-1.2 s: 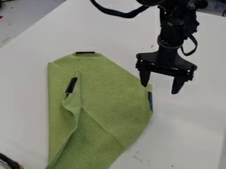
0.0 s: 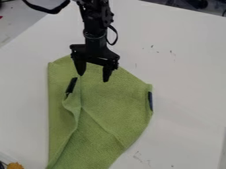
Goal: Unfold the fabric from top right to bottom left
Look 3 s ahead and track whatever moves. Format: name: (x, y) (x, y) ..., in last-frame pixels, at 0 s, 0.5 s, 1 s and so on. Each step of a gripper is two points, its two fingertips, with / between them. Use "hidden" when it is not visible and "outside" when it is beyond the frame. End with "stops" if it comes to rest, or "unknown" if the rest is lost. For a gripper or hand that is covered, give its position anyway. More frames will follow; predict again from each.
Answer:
green cloth with dark taped corners: (95, 111) (95, 111) (95, 111) (94, 111) (92, 110) (79, 109) (66, 108)
black robot gripper: (81, 76)/(105, 82) (64, 78)/(82, 82) (66, 86)/(72, 87) (67, 87)/(70, 87) (58, 78)/(61, 78) (22, 74)/(25, 75) (0, 90)/(1, 90)

